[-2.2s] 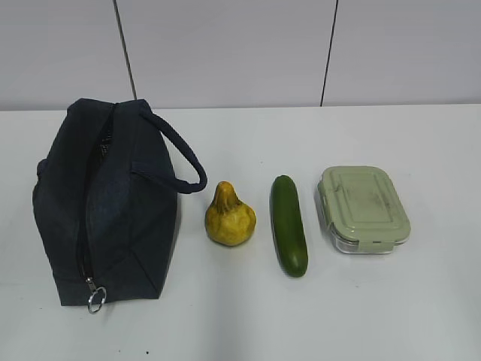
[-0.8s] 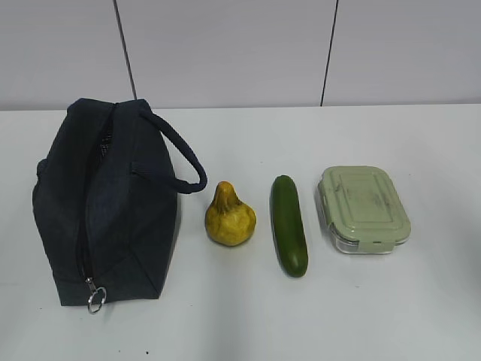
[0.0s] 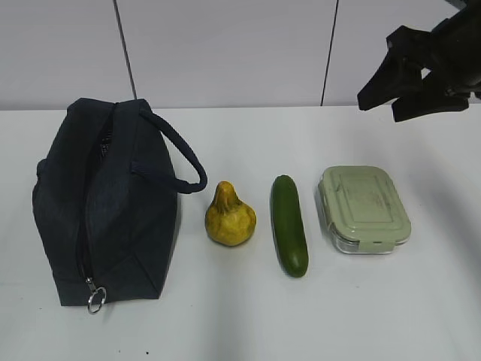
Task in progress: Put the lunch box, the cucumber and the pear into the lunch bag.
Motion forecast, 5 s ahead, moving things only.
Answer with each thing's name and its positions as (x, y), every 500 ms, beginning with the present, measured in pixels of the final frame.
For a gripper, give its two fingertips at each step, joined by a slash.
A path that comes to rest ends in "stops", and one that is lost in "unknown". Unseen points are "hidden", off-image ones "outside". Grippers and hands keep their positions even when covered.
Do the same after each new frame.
green-lidded lunch box: (364, 209) (364, 209) (364, 209) (362, 209) (355, 207) (354, 206) (356, 206) (357, 205) (357, 205) (357, 204) (344, 187)
robot's left gripper: outside outside outside outside outside outside outside outside (21, 177)/(45, 169) (61, 201)/(63, 201) (86, 187)/(86, 187)
robot's right gripper: (362, 103)/(391, 113) (398, 128)/(416, 143) (396, 173)/(416, 185) (377, 201)/(396, 217) (370, 199)/(384, 213) (370, 196)/(380, 208) (370, 195)/(380, 207) (372, 194)/(382, 205) (371, 193)/(382, 205) (371, 192)/(381, 204) (370, 184)/(381, 196)

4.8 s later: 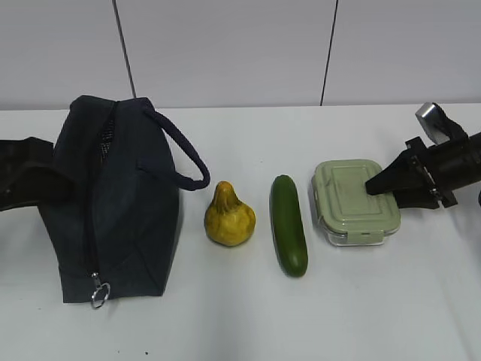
dark blue lunch bag: (112, 200) (121, 200) (129, 200) (137, 200) (140, 199) (143, 197) (147, 194) (148, 192) (142, 193) (144, 192) (146, 192)
green-lidded lunch box: (356, 202) (319, 157) (282, 112) (244, 80) (202, 98) (161, 116) (166, 152) (177, 169) (161, 176) (154, 192) (157, 196)
robot's left gripper: (73, 191)/(73, 191) (106, 194)/(106, 194) (106, 194)/(106, 194) (107, 194)/(107, 194) (112, 179)/(112, 179) (113, 178)/(114, 177) (114, 176)/(114, 176) (116, 173)/(116, 173) (117, 173)/(117, 173) (121, 174)/(121, 174) (122, 174)/(122, 174)
robot's right gripper: (370, 188)/(380, 201) (371, 159)/(382, 173) (360, 93)/(369, 110) (240, 48)/(250, 68) (157, 33)/(172, 55) (160, 83)/(174, 101) (187, 150)/(204, 158) (185, 156)/(205, 159) (155, 174)/(177, 174) (147, 172)/(179, 171) (175, 123)/(207, 115)

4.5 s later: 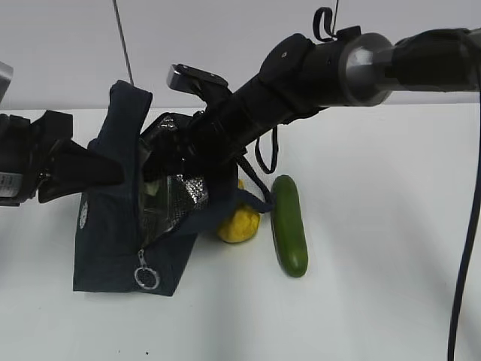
green-lidded lunch box: (154, 192) (157, 196) (159, 200) stops
green cucumber: (289, 226) (289, 226) (289, 226) (289, 226) (291, 226) (294, 221) (283, 157) (242, 87) (187, 103) (168, 159) (156, 188)
robot's right gripper: (147, 173)/(179, 172) (173, 126)/(205, 118) (256, 138)/(292, 124) (271, 181)/(309, 170) (270, 219)/(306, 208) (276, 224)/(300, 217) (268, 166)/(291, 159) (212, 59)/(238, 58) (169, 97)/(195, 103) (157, 148)/(182, 155) (140, 152)/(169, 162)

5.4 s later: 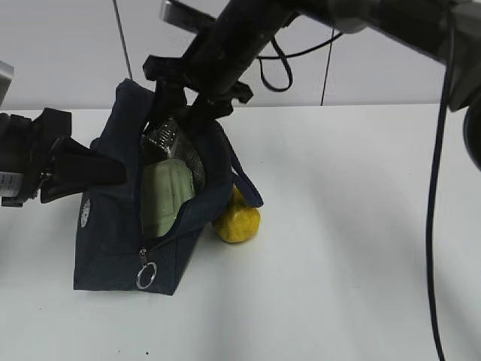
robot's left gripper: (123, 174)/(123, 174) (123, 174)/(123, 174) (123, 174)/(123, 174) (124, 175)/(124, 175) (124, 175)/(124, 175) (120, 156)/(120, 156) (125, 148)/(125, 148) (128, 152)/(128, 152) stops
robot's right gripper: (155, 119)/(185, 124) (233, 35)/(263, 27) (319, 89)/(343, 78) (328, 182)/(350, 173) (323, 217)/(339, 211) (314, 223)/(329, 216) (267, 223)/(286, 206) (251, 230)/(270, 212) (232, 212)/(258, 186) (231, 215)/(260, 193) (226, 226)/(254, 206)

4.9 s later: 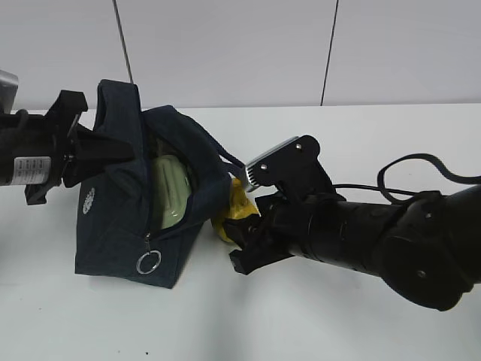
yellow pear: (236, 215) (236, 215) (236, 215) (236, 215) (236, 215) (235, 216) (240, 226) (257, 238) (260, 184) (256, 105) (201, 116)
robot's right gripper: (229, 229)/(257, 209) (219, 216)/(247, 199) (220, 205)/(249, 191) (223, 208)/(249, 196) (216, 198)/(240, 188) (222, 202)/(235, 195) (226, 214)/(238, 207) (242, 232)/(253, 222) (263, 192)/(275, 181) (253, 77)/(269, 70) (196, 88)/(212, 87)

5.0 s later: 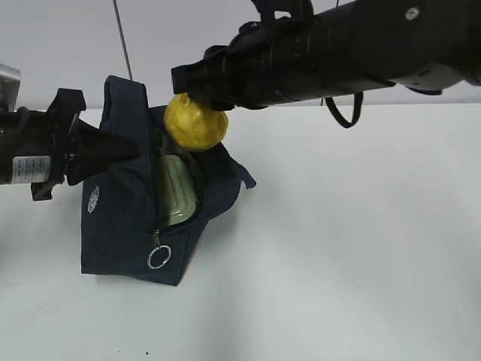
dark blue lunch bag: (152, 183) (153, 183) (153, 183) (153, 183) (153, 183) (154, 183) (159, 180) (196, 172) (246, 164) (253, 171) (256, 174)
green-lidded lunch box: (167, 195) (169, 196) (171, 196) (171, 196) (171, 196) (172, 195) (174, 193) (207, 184) (252, 176) (259, 181) (262, 183)
yellow pear: (196, 117) (177, 182) (155, 185) (151, 176) (151, 176) (152, 175) (155, 174) (189, 168) (234, 163) (237, 171) (238, 175)
robot's left gripper: (137, 150)/(137, 150) (137, 150)/(137, 150) (137, 150)/(137, 150) (137, 150)/(137, 150) (137, 150)/(137, 150) (137, 150)/(137, 150) (137, 150)/(137, 150) (156, 123)/(156, 123) (208, 153)/(208, 153) stops
robot's right gripper: (192, 88)/(208, 87) (153, 133)/(178, 130) (155, 109)/(185, 100) (232, 125)/(259, 122) (213, 138)/(240, 137) (208, 160)/(233, 159) (219, 158)/(219, 158) (261, 138)/(261, 138) (320, 125)/(320, 125) (298, 133)/(308, 129) (284, 139)/(314, 130)

